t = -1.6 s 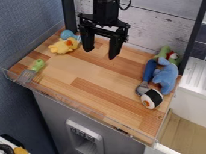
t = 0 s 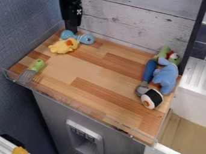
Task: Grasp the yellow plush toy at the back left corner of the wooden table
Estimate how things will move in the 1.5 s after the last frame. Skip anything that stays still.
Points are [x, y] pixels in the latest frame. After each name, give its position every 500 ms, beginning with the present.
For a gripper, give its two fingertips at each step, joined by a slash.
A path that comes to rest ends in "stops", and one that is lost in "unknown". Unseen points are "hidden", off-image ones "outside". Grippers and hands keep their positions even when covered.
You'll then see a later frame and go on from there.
black robot gripper: [66, 19]/[76, 26] [62, 36]/[72, 44] [65, 43]/[73, 54] [66, 44]/[72, 52]

